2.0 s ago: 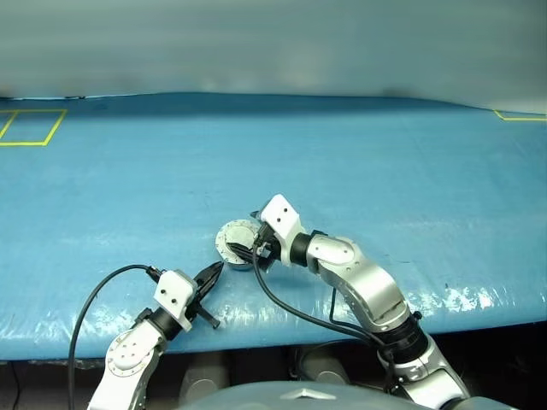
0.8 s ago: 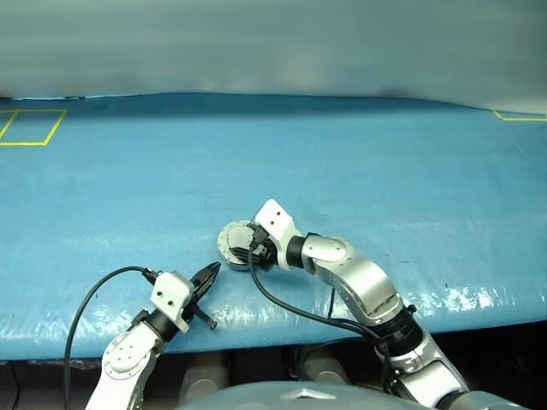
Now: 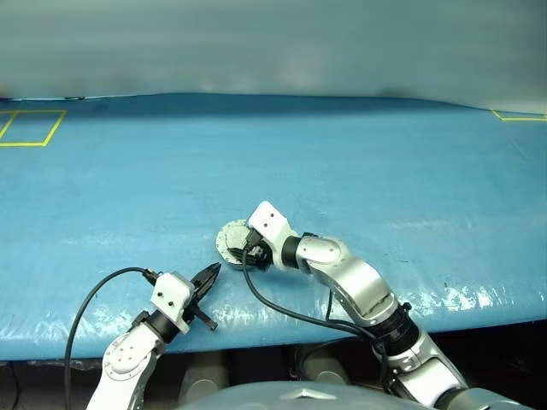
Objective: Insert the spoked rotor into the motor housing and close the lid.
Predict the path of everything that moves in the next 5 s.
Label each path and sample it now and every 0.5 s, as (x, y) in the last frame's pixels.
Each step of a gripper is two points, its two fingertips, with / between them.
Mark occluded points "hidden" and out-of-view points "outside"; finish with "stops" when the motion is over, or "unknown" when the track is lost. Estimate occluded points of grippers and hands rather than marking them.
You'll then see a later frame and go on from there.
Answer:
left gripper: (220, 264)/(218, 262) (222, 265)/(220, 263) (220, 261)/(217, 260) (211, 239)/(209, 238) (217, 233)/(215, 232) (223, 229)/(221, 228) (227, 235)/(225, 233) (231, 239)/(230, 237) (229, 237)/(228, 236) (222, 231)/(221, 231) (216, 225)/(214, 226)
right gripper: (227, 249)/(247, 225) (228, 249)/(247, 225) (227, 249)/(247, 225) (228, 248)/(247, 225) (227, 248)/(246, 225) (227, 248)/(246, 225) (230, 251)/(250, 227) (244, 254)/(261, 232) (261, 236)/(263, 240) (259, 240)/(262, 246) (256, 245)/(261, 253)

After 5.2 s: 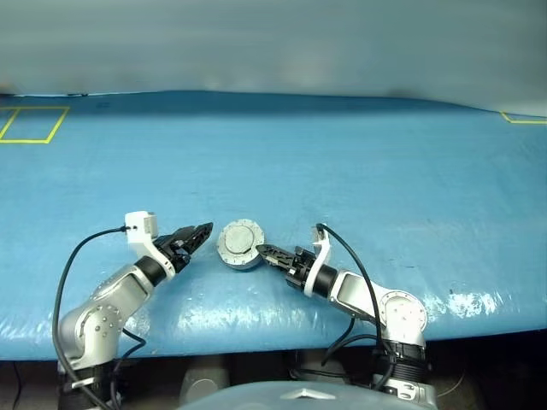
round silver motor housing with lid: (241, 244) (233, 221) (220, 204) (219, 206) (220, 212) (201, 192) (188, 168) (183, 161) (181, 166) stops
left gripper: (213, 223)/(211, 225) (197, 216)/(198, 233) (201, 204)/(208, 227) (206, 203)/(212, 227) (209, 205)/(213, 230) (193, 183)/(196, 207) (181, 157)/(183, 178) (180, 170)/(173, 184) (186, 209)/(162, 215) (191, 249)/(151, 245) (206, 234)/(171, 222)
right gripper: (256, 247)/(261, 255) (250, 224)/(256, 237) (239, 209)/(244, 223) (237, 211)/(243, 226) (237, 218)/(244, 232) (240, 235)/(261, 225) (244, 247)/(270, 227) (250, 248)/(276, 226) (256, 242)/(283, 222) (262, 236)/(289, 219) (267, 235)/(297, 216)

